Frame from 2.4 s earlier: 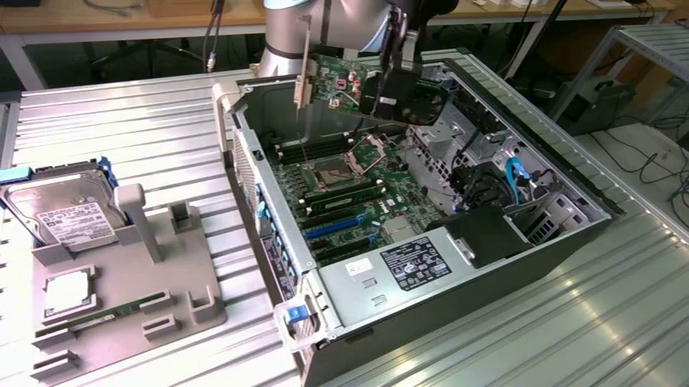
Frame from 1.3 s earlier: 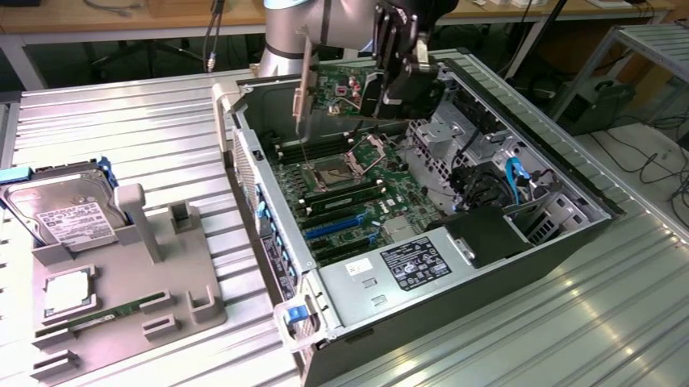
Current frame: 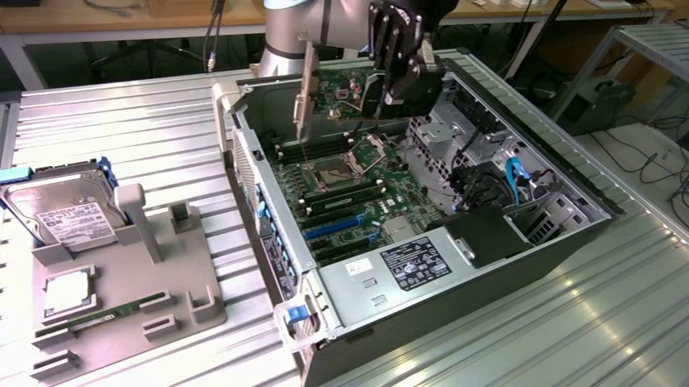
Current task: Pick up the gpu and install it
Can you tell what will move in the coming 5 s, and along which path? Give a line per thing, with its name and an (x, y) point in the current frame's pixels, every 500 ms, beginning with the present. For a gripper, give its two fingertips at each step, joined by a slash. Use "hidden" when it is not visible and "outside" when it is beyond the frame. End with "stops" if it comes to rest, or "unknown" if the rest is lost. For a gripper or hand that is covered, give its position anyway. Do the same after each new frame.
green graphics card: (365, 95) (366, 95) (367, 95) (368, 96) (368, 97) (368, 99) (368, 100) (368, 102) (368, 104) stops
gripper: (379, 107)/(384, 118) (378, 107)/(384, 118) (378, 108)/(384, 118) (378, 109)/(385, 119) (378, 110)/(385, 120) (377, 112)/(384, 122) (376, 113)/(384, 123) (376, 115)/(383, 125) (375, 117)/(382, 126) stops

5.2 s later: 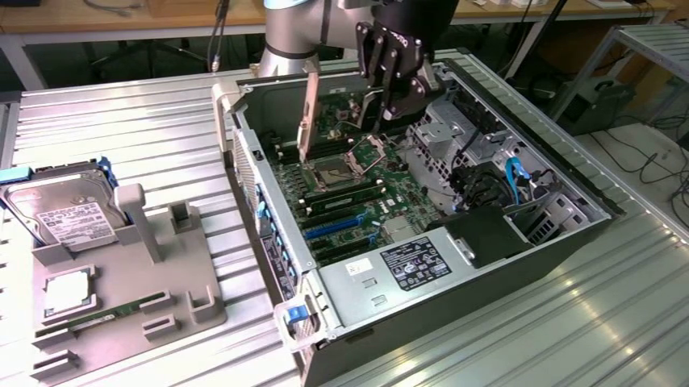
green graphics card: (366, 110) (365, 111) (364, 114) (364, 117) (363, 119) (363, 121) (363, 122) (362, 123) stops
gripper: (373, 121)/(381, 131) (373, 123)/(380, 133) (372, 126)/(379, 136) (371, 128)/(378, 138) (371, 130)/(378, 140) (370, 131)/(378, 141) (370, 132)/(377, 142) stops

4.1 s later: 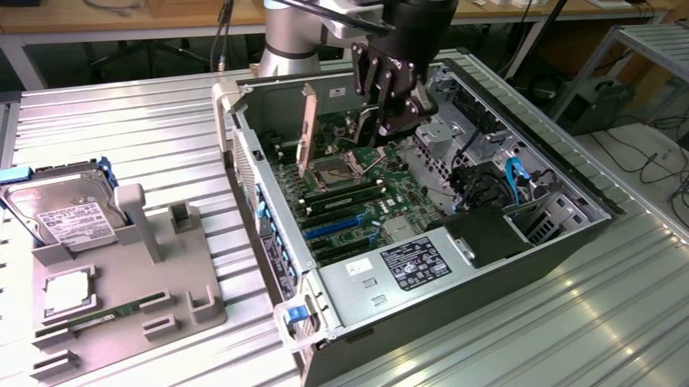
green graphics card: (362, 125) (361, 126) (361, 128) (361, 129) (360, 131) (360, 133) (358, 135) (357, 137) (356, 139) stops
gripper: (369, 135)/(376, 145) (368, 137)/(376, 146) (368, 138)/(375, 148) (368, 139)/(375, 149) (367, 141)/(374, 151) (367, 142)/(374, 152) (365, 144)/(373, 154) (364, 146)/(371, 156) (363, 148)/(370, 158) stops

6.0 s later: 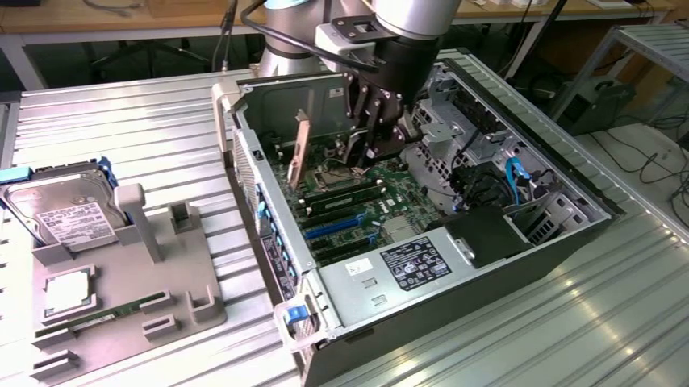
green graphics card: (351, 148) (350, 150) (349, 153) (349, 154) (351, 154) (355, 155) (357, 157) (357, 160) (357, 163) stops
gripper: (357, 156)/(364, 165) (356, 158)/(363, 168) (355, 160)/(362, 169) (355, 160)/(362, 170) (357, 160)/(364, 169) (363, 159)/(370, 168) (365, 160)/(372, 170) (364, 164)/(371, 174) stops

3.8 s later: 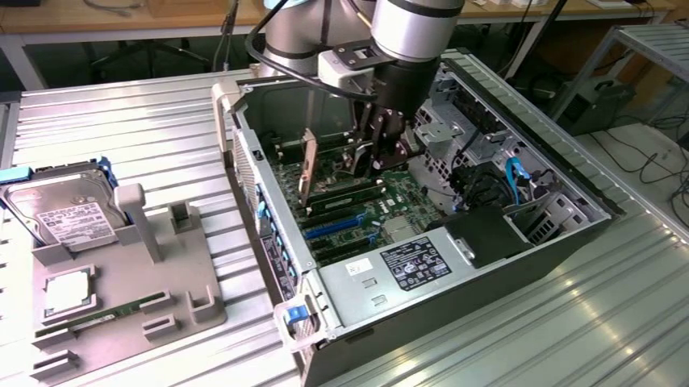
green graphics card: (357, 162) (357, 164) (357, 166) (356, 168) (356, 170) (355, 171) (355, 172) (355, 173) (354, 176) stops

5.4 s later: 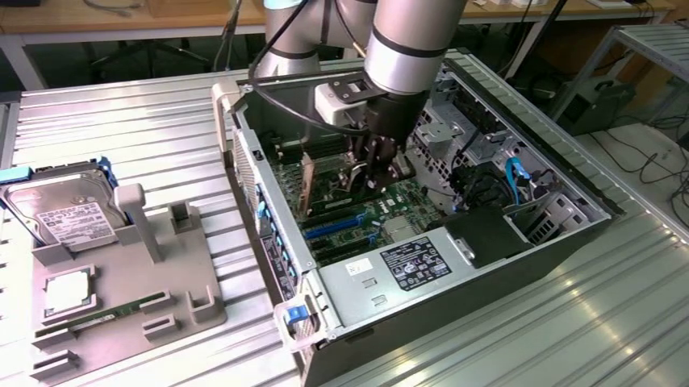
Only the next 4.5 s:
green graphics card: (353, 183) (351, 189) (349, 195) (347, 200) (345, 202) (343, 205) (339, 208) (338, 209) (336, 212) (334, 214)
gripper: (360, 183)/(366, 192) (358, 187)/(364, 196) (357, 193)/(363, 202) (355, 198)/(361, 207) (357, 198)/(363, 207) (356, 201)/(360, 210) (350, 204)/(355, 213) (349, 205)/(354, 215) (347, 208)/(352, 217) (344, 209)/(349, 218)

